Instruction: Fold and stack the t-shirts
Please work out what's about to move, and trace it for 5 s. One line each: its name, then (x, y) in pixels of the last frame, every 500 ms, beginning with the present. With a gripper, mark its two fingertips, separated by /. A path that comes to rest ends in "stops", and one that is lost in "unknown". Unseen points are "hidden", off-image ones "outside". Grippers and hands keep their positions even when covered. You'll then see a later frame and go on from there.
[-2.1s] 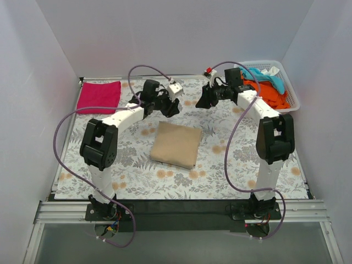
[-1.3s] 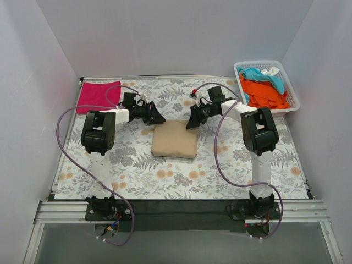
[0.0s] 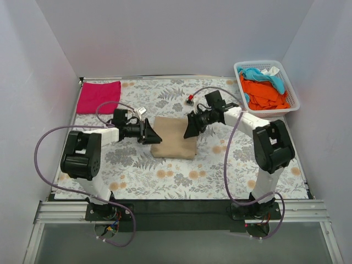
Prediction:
folded tan t-shirt: (174, 137) (174, 137) (174, 137) (174, 137) (174, 137) (175, 139) (176, 140) (177, 140) (178, 139) (178, 137) (172, 123)
robot's left gripper: (160, 141)/(162, 139) (125, 122)/(132, 116) (118, 128)/(128, 121) (119, 134)/(129, 127) (119, 133)/(129, 127) (121, 140)/(130, 132) (140, 146)/(147, 137) (160, 136)/(166, 128) (165, 133)/(168, 128) (166, 131)/(170, 125) (162, 119)/(164, 118)
robot's right gripper: (184, 137)/(186, 134) (159, 110)/(165, 105) (153, 128)/(161, 120) (155, 132)/(163, 125) (153, 127)/(161, 120) (158, 126)/(159, 126) (159, 127)/(159, 127) (160, 125)/(161, 125) (163, 122)/(164, 122) (164, 119)/(165, 118) (163, 114)/(178, 110)

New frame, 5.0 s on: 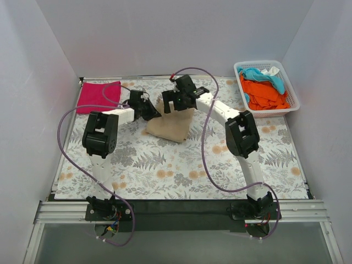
folded tan t-shirt: (171, 122) (142, 110) (134, 101) (126, 93) (118, 87) (113, 82) (109, 83) (104, 90) (101, 94) (97, 94) (97, 94)
robot's left gripper: (158, 117)/(160, 115) (131, 104)/(133, 104) (120, 94)/(122, 94) (111, 82)/(113, 82) (108, 76)/(111, 76) (106, 68)/(108, 68) (98, 73)/(101, 72) (93, 82)/(95, 82) (88, 88)/(92, 88) (73, 81)/(81, 80) (78, 83)/(82, 81)
robot's right gripper: (166, 111)/(182, 107) (192, 95)/(210, 90) (193, 99)/(210, 93) (194, 100)/(211, 94) (193, 101)/(210, 95) (193, 101)/(210, 96) (193, 101)/(210, 96) (193, 104)/(210, 98) (194, 104)/(211, 98) (194, 105)/(210, 98) (193, 114)/(208, 107)

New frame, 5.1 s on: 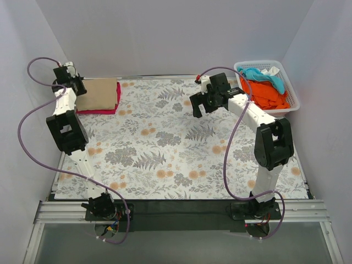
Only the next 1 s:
robot's left gripper: (82, 92)/(86, 91) (78, 104)/(85, 102) (83, 82)/(102, 80)
robot's right gripper: (194, 115)/(209, 107) (200, 115)/(215, 105) (222, 101)/(240, 91)

